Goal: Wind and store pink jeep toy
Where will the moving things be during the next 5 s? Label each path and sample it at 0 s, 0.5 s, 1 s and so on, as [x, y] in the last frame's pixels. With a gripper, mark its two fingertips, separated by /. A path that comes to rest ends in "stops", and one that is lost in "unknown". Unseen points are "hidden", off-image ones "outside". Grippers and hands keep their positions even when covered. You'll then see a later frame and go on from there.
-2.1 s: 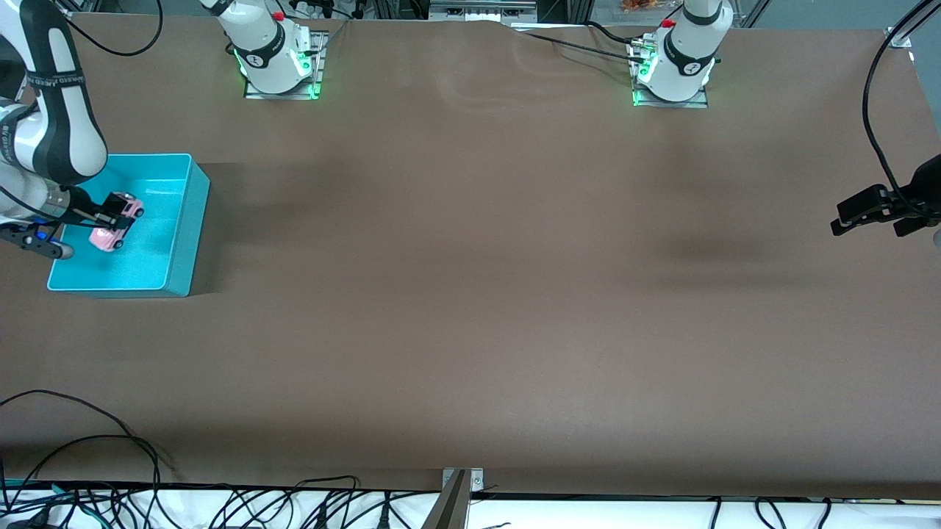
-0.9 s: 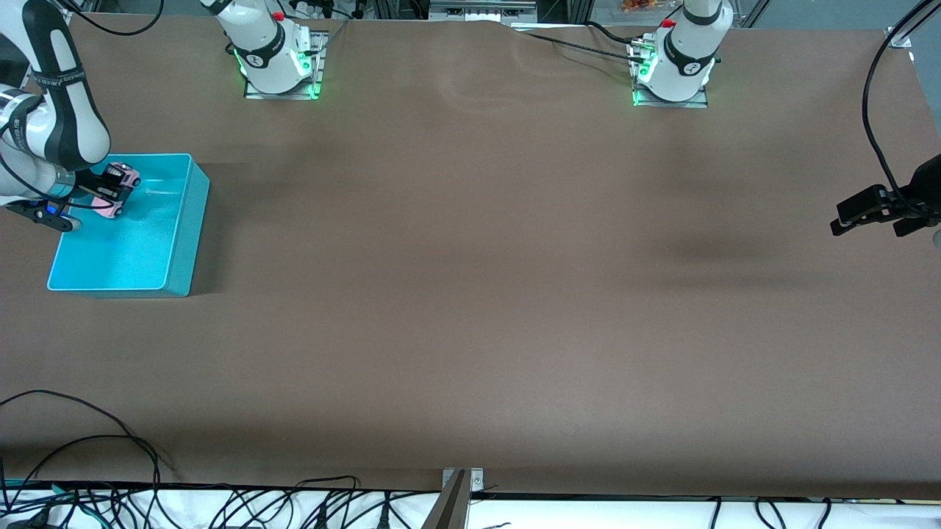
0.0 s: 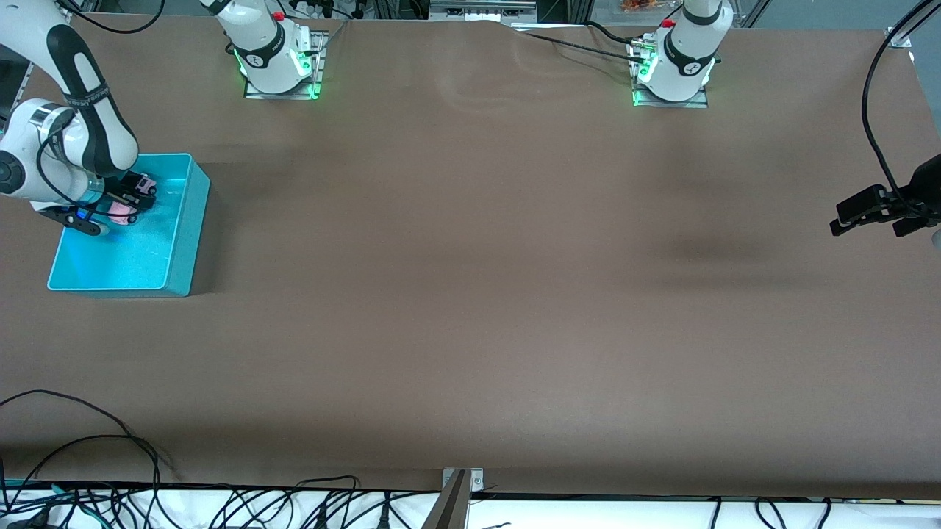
left gripper: [146, 204]/[126, 191] [138, 212]/[121, 200] [134, 227]/[128, 218] [126, 234]/[129, 227] [119, 212]/[122, 205] [124, 191]/[127, 182] [121, 176]/[124, 166] [122, 176]/[125, 166] [126, 182]/[129, 173] [129, 187]/[132, 178] [122, 185]/[125, 175]

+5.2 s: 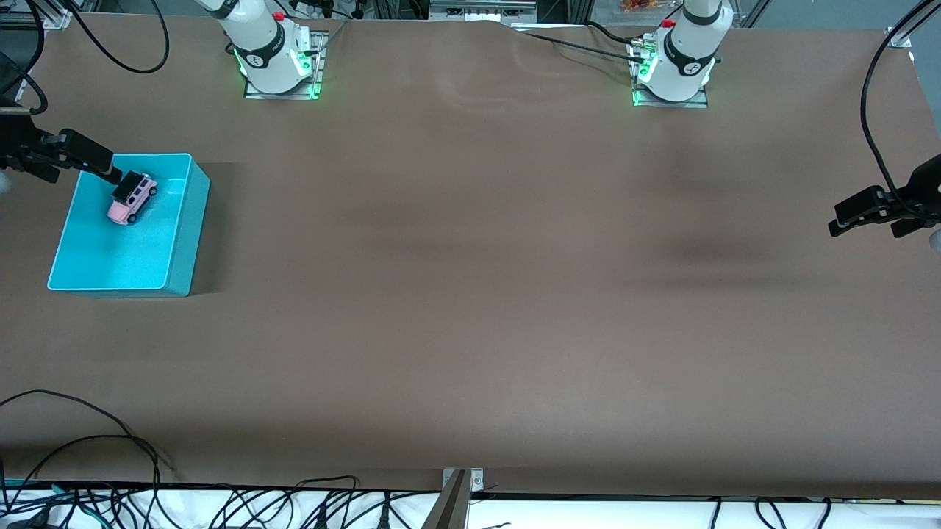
left gripper: [119, 184]/[122, 173] [112, 185]/[115, 175] [104, 187]/[107, 176] [104, 187]/[107, 176] [104, 187]/[107, 176] [106, 188]/[109, 178] [106, 188]/[109, 178] [101, 187]/[104, 176] stops

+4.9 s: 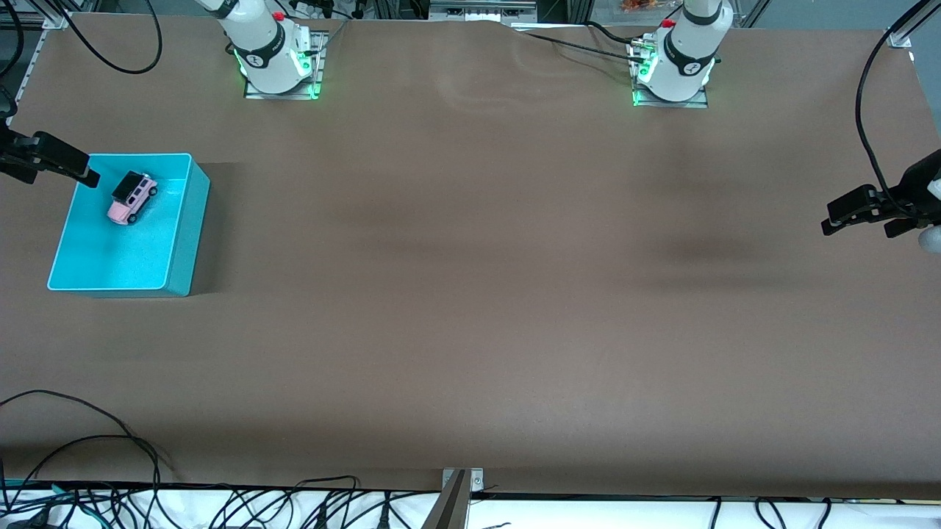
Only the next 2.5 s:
right gripper: [825, 235]/[822, 223] [825, 234]/[822, 222] [825, 234]/[822, 222] [823, 234]/[820, 222] [814, 234]/[811, 222] [800, 234]/[797, 222]

